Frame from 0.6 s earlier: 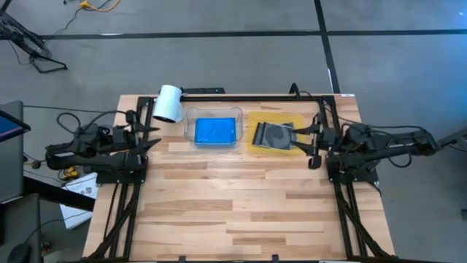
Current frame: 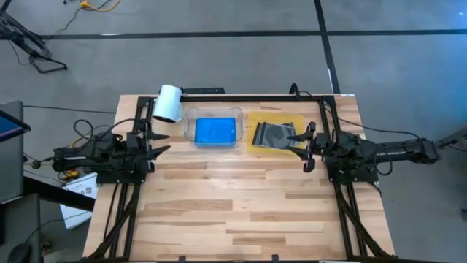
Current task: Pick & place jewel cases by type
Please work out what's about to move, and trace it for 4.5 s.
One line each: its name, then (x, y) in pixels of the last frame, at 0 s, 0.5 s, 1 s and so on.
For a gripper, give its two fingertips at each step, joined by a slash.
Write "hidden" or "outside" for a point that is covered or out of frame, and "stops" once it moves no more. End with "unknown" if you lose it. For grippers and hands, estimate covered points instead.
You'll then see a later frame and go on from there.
robot's left gripper: (170, 136)/(171, 144) (172, 137)/(173, 145) (179, 144)/(179, 152) (182, 149)/(182, 157) (182, 148)/(183, 155) stops

